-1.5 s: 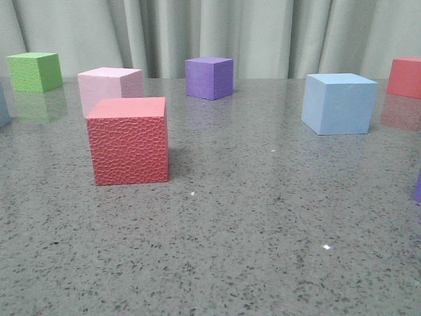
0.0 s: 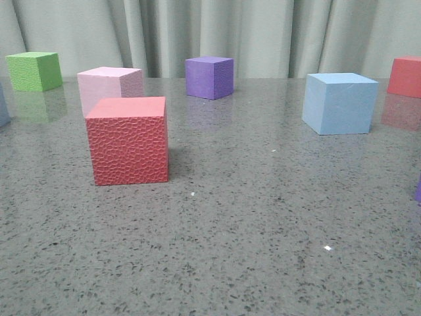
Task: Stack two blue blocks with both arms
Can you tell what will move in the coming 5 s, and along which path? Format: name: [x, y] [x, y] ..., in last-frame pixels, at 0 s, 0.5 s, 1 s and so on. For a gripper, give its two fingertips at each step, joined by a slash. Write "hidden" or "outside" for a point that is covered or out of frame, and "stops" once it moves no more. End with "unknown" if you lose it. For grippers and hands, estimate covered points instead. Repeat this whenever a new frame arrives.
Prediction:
light blue block: [339, 103] [339, 103] [339, 103] [339, 103] [339, 103] [339, 103] [339, 103] [339, 103] [339, 103] [321, 92] [292, 74]
robot's right gripper: outside outside outside outside outside outside [353, 8]/[400, 16] [326, 62]/[368, 69] [316, 74]/[357, 81] [309, 91]/[348, 97] [308, 90]/[345, 96]

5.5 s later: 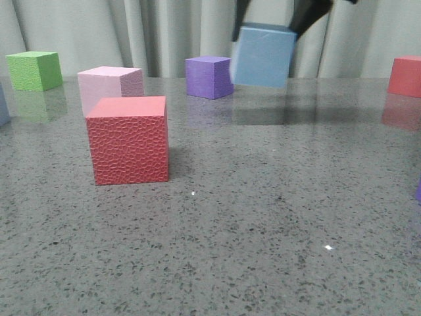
light blue block: [263, 55] [210, 93] [200, 100] [196, 102] stops
robot's right gripper: [239, 41]/[277, 52] [183, 85]/[219, 97] [182, 85]/[219, 97] [175, 80]/[222, 97] [185, 15]/[238, 32] outside outside outside outside outside outside

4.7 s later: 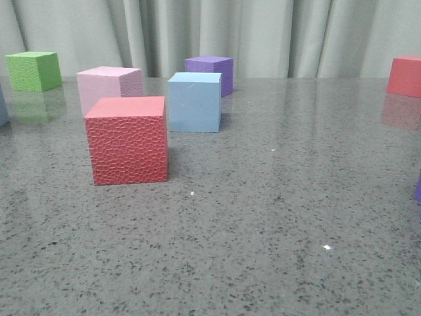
light blue block: [1, 105] [1, 105] [0, 106] [0, 108] [2, 85] [45, 29] [121, 9] [175, 24] [185, 34] [188, 35] [190, 34]
robot's left gripper: outside outside outside outside outside outside outside outside [165, 3]/outside stops

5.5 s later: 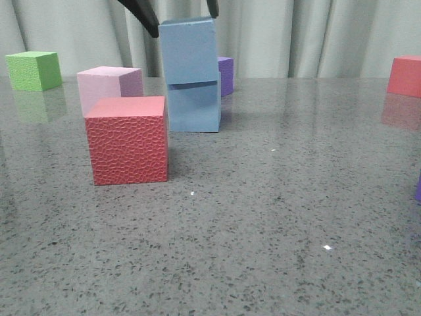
robot's left gripper: [160, 6]/outside outside outside outside outside outside outside outside outside outside outside

